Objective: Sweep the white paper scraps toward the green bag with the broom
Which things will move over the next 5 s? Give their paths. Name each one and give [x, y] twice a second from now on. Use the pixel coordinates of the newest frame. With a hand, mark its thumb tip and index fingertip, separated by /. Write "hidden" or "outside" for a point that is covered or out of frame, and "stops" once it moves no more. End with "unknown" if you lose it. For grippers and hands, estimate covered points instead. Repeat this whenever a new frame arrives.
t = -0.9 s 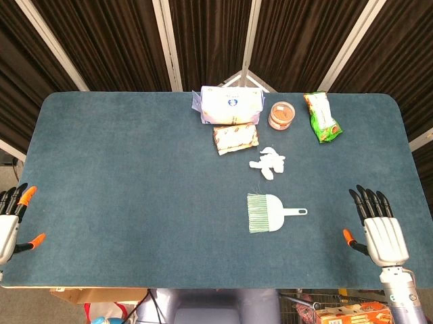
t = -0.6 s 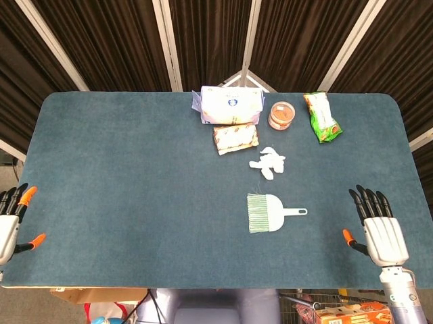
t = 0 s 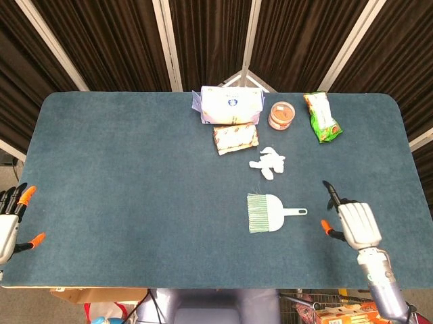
pale green hand broom: [270, 213] [270, 213] [270, 213] [270, 213] [270, 213] [269, 211] [269, 198] [260, 182] [270, 171] [313, 152] [312, 145]
white paper scraps: [269, 163] [269, 163] [269, 163] [269, 163] [269, 163] [269, 163] [269, 163] [269, 163] [271, 162] [289, 152] [302, 147]
right robot hand: [322, 221]/[323, 181] [296, 217]/[292, 197] [289, 220]/[286, 201] [295, 217]/[293, 202] [294, 217]/[292, 203] [293, 214]/[292, 201] [293, 200]/[292, 186] [285, 183]/[283, 169] [294, 173]/[290, 160] [335, 155]/[333, 141] [336, 147]/[334, 132]

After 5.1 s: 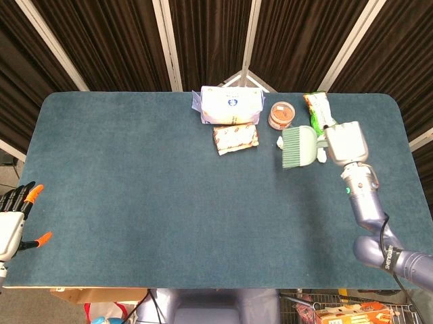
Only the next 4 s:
pale green hand broom: [304, 146] [290, 156] [302, 153] [353, 141] [338, 146] [282, 188] [249, 210] [255, 211] [255, 211]
white paper scraps: [302, 147] [302, 147] [305, 147] [320, 146] stops
right robot hand: [329, 148]/[326, 132] [310, 155]/[306, 141] [320, 152]/[316, 138] [368, 140]/[365, 127] [364, 149]/[361, 132] [309, 188]/[306, 172] [273, 209]/[269, 193] [290, 207]/[277, 175] [319, 216]/[310, 179]

